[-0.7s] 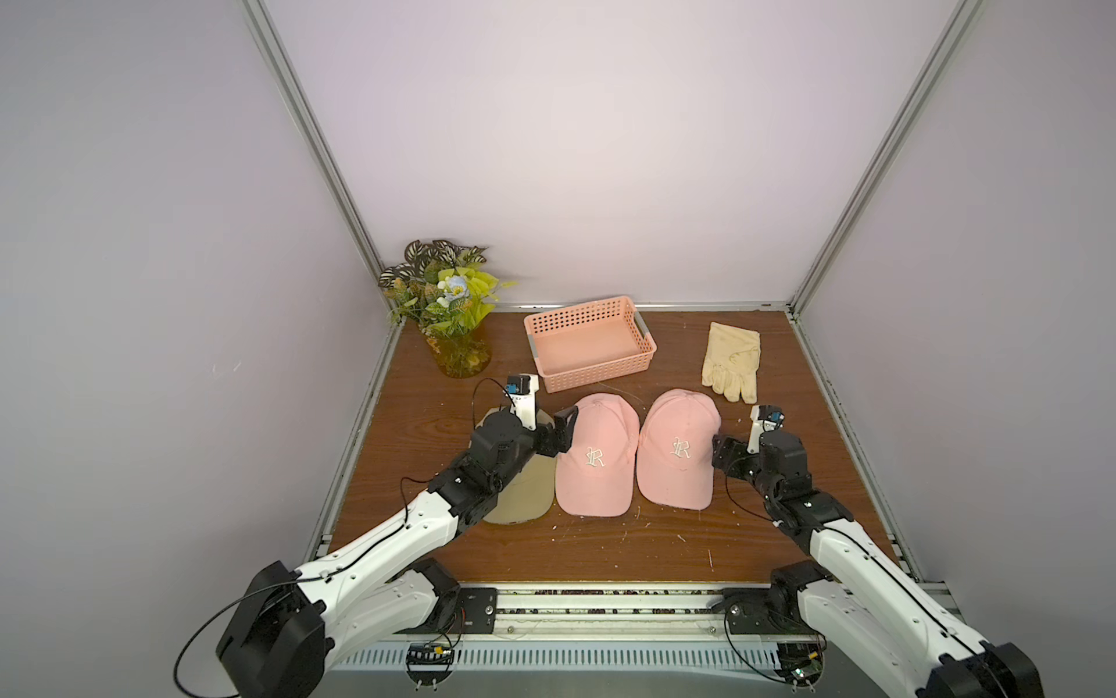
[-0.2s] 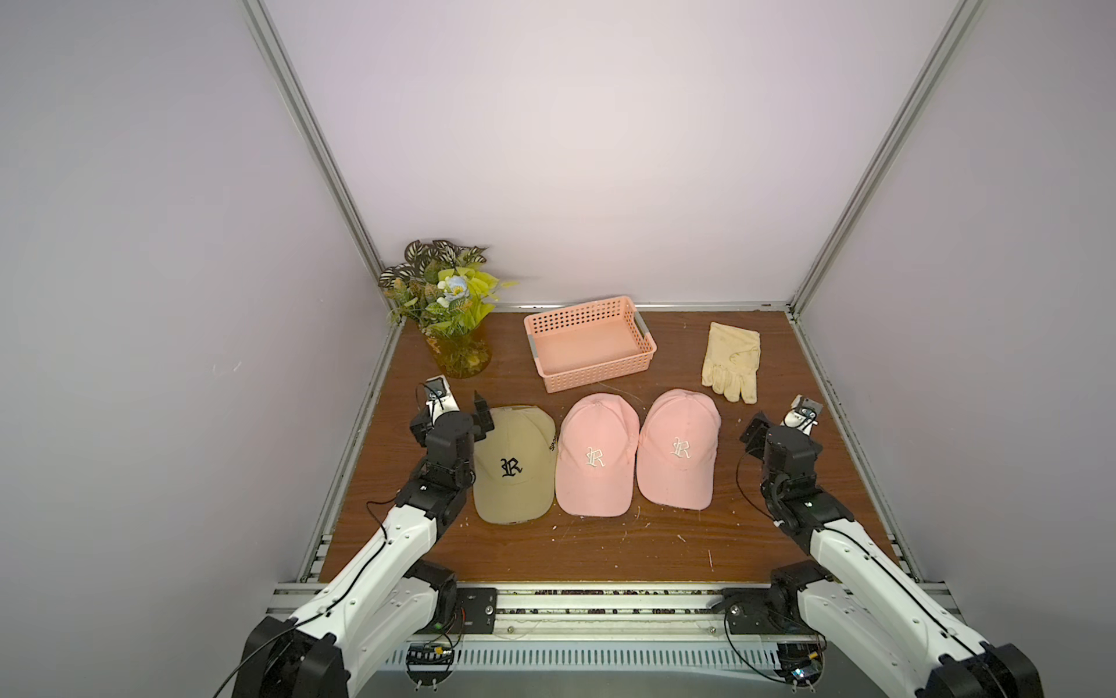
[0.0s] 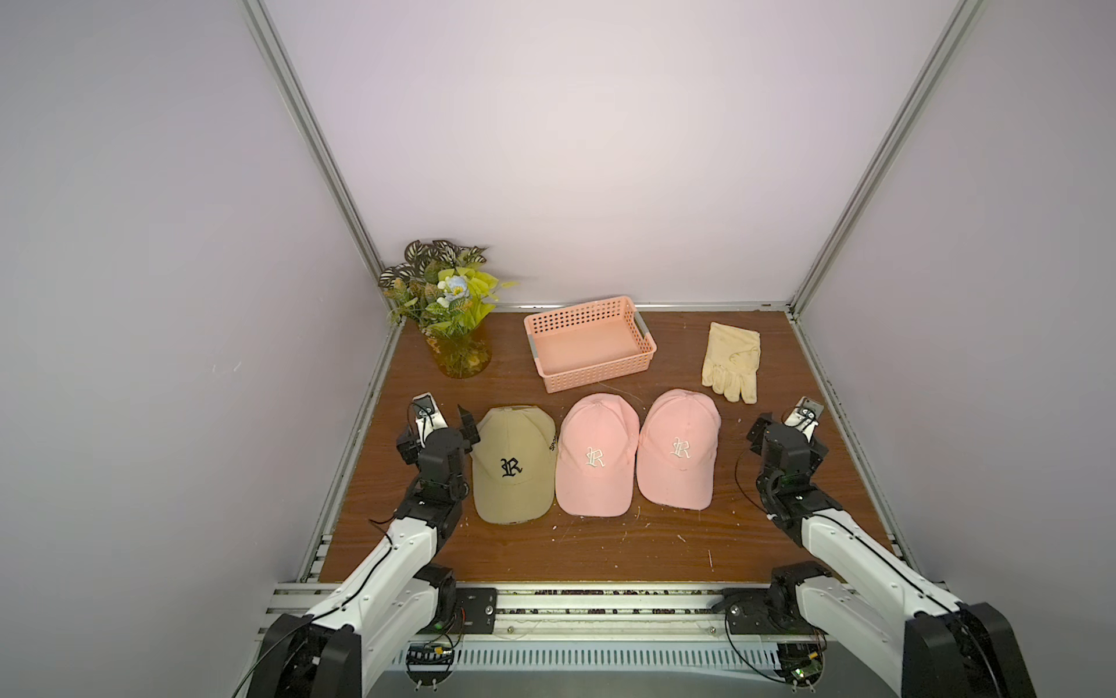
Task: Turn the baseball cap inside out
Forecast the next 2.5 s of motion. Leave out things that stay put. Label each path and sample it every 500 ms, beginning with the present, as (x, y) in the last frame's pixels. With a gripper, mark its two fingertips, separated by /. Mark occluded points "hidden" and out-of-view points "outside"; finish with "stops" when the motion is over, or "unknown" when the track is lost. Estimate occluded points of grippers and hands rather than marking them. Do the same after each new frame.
robot's left gripper: (412, 424)/(458, 408) (413, 424)/(458, 414) (429, 412)/(473, 407) stops
robot's right gripper: (769, 413)/(809, 432) (765, 416)/(807, 433) (749, 403)/(795, 415) (739, 403)/(785, 411) (735, 405)/(781, 411) unknown

